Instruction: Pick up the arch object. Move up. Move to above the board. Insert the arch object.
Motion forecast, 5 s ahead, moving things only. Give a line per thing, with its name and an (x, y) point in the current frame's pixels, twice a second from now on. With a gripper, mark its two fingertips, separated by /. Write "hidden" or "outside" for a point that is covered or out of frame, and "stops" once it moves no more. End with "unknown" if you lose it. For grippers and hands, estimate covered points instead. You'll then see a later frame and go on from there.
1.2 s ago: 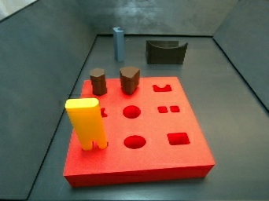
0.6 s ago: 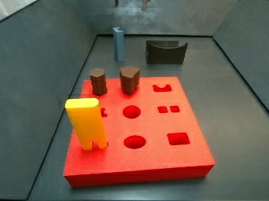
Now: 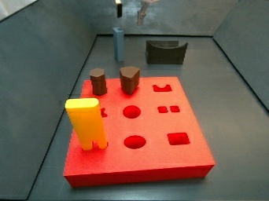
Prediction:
blue arch peg: (119, 44) (119, 44) (119, 44) (120, 44) (122, 45) (124, 40) (126, 24) (131, 8) hidden hidden hidden
gripper: (140, 25)/(122, 19) (133, 39)/(121, 30) (124, 47)/(116, 37) (121, 44)/(118, 39) (124, 43)/(121, 39) (127, 40)/(123, 35) (127, 22)/(123, 18) outside outside outside outside

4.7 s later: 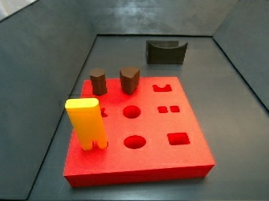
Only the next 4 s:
blue arch peg: hidden hidden hidden (137, 1) (160, 22) (170, 53) (169, 63) (166, 70) (163, 80)
gripper: outside outside outside outside (174, 13)/(152, 12) (182, 49)/(163, 49) (180, 58)/(162, 58) (176, 66)/(158, 66) (172, 81)/(156, 81)

